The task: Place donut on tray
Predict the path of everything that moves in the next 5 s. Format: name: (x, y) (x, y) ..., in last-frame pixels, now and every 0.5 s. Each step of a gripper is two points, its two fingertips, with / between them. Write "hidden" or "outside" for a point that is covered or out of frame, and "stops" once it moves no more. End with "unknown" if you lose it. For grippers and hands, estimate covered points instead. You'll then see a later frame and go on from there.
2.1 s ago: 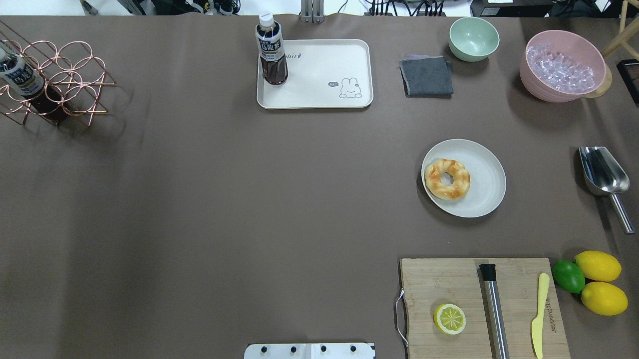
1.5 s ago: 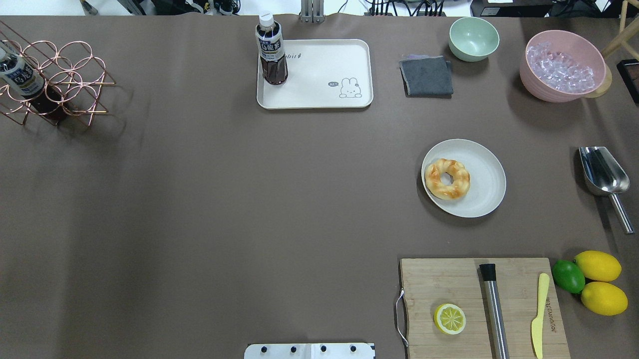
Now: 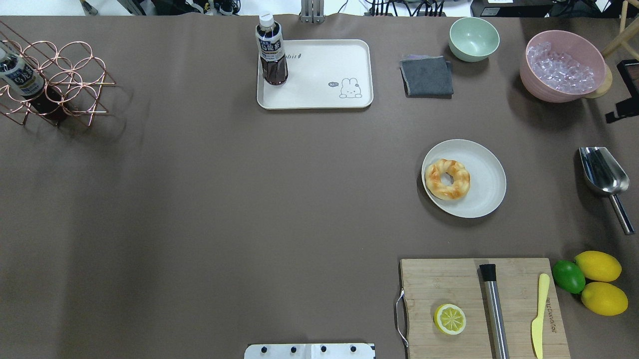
round white plate: (463, 177) (463, 177) (463, 177) (463, 177) (463, 177) (463, 177) (461, 177) (456, 176) (450, 175) (432, 150) (403, 117)
golden donut: (447, 178) (447, 178) (447, 178) (447, 178) (447, 178) (447, 178) (445, 178) (440, 177) (434, 176) (416, 152) (388, 119)
robot's right gripper: (606, 119)/outside (512, 121)/(546, 125) (488, 144)/(522, 148) (494, 154)/(525, 160) (491, 166)/(521, 172) (492, 174)/(517, 180) (492, 178)/(505, 181) (495, 182)/(501, 183) (490, 180)/(491, 180) (480, 159)/(481, 159) (446, 125)/(447, 126)

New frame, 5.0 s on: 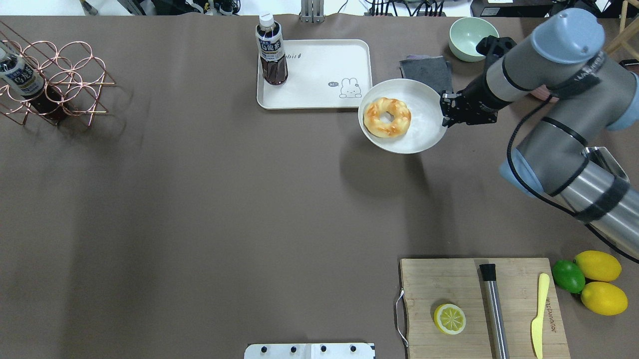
round white plate: (402, 116) (388, 102) (343, 78) (332, 76) stops
golden donut: (387, 118) (372, 103) (331, 79) (321, 76) stops
robot's right gripper: (445, 124)/(446, 124) (409, 96)/(409, 97) (379, 88)/(380, 88) (367, 88)/(367, 88) (359, 83)/(372, 90) (372, 77)/(405, 88) (431, 94)/(466, 101) (553, 136)/(590, 136) outside outside outside

